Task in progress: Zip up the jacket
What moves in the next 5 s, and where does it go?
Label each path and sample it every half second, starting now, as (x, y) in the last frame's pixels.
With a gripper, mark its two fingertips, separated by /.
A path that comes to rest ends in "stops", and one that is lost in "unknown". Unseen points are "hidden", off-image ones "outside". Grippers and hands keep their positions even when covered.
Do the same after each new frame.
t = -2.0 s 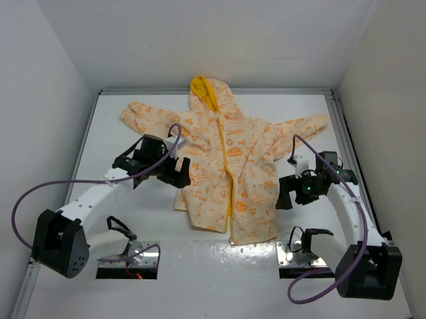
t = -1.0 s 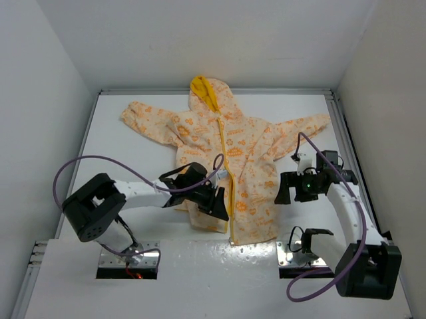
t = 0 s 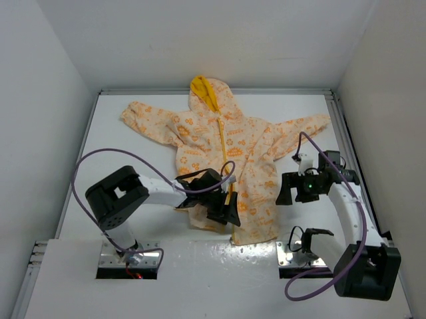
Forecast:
robot's left gripper: (227, 224)/(240, 225) (243, 215)/(254, 216) (239, 205)/(239, 205) (255, 182)/(255, 182) (259, 182)/(259, 182) (261, 181)/(261, 181) (258, 178)/(258, 178) (261, 174)/(261, 174) stops
robot's right gripper: (277, 202)/(294, 200) (276, 202)/(293, 200) (269, 202)/(283, 199) (258, 209)/(271, 202) (254, 201)/(266, 193) (256, 203)/(268, 197) (252, 202)/(264, 198) (249, 194)/(260, 192) (253, 193)/(256, 192) (252, 192)/(256, 192) (251, 199)/(254, 198)

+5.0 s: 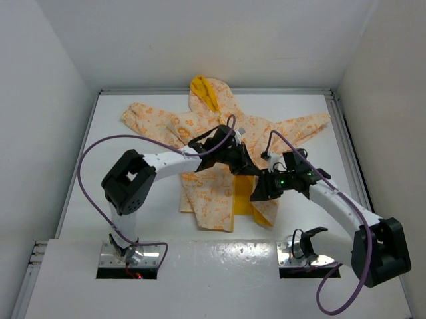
orange patterned hooded jacket: (226, 155) (226, 155) (226, 155) (226, 155) (227, 155) (227, 156) (227, 143) stops
robot's left gripper: (259, 174)/(259, 174) (249, 175)/(264, 168) (219, 155)/(233, 158) (216, 213)/(225, 220) (221, 215)/(233, 221) (221, 216)/(222, 217) (211, 172)/(211, 172) (201, 158)/(218, 172) (195, 192)/(208, 200) stops
robot's right gripper: (251, 199)/(254, 198) (252, 196)/(252, 196) (253, 193)/(253, 192) (259, 195)/(259, 195) (264, 195)/(264, 195) (268, 192)/(268, 192) (267, 192)/(267, 192) (265, 184)/(265, 184) (263, 185)/(263, 185) stops

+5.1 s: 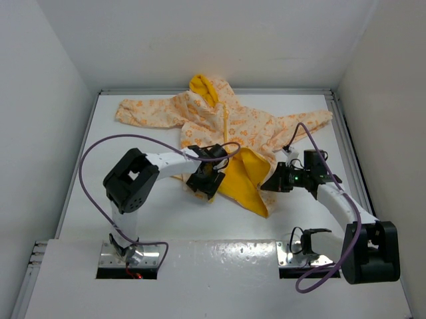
robot's left gripper: (196, 191)/(209, 198) (207, 195)/(207, 195) (221, 156)/(221, 156) (226, 165)/(226, 165) (229, 157)/(229, 157) (229, 157)/(229, 157) (229, 159)/(229, 159) (229, 161)/(229, 161) (229, 161)/(229, 161) stops
robot's right gripper: (261, 187)/(261, 187) (261, 187)/(261, 187) (249, 187)/(249, 187) (243, 181)/(243, 181) (242, 179)/(242, 179) (242, 176)/(242, 176) (240, 171)/(240, 171) (240, 169)/(240, 168) stops

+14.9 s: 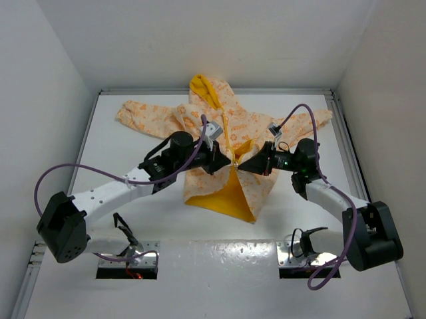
robot's left gripper: (231, 161)/(231, 161) (231, 162)/(231, 162) (232, 165)/(232, 165) (232, 167)/(232, 167) (234, 170)/(234, 170) (233, 168)/(233, 168) (233, 171)/(233, 171) (232, 170)/(232, 170) (231, 169)/(231, 169) (232, 173)/(232, 173) (233, 179)/(233, 179)
robot's right gripper: (238, 165)/(239, 165) (238, 166)/(239, 166) (238, 167)/(239, 167) (239, 171)/(239, 171) (238, 169)/(239, 169) (239, 170)/(239, 170) (239, 173)/(239, 173) (239, 172)/(239, 172) (240, 171)/(240, 171) (240, 173)/(240, 172) (240, 175)/(240, 175)

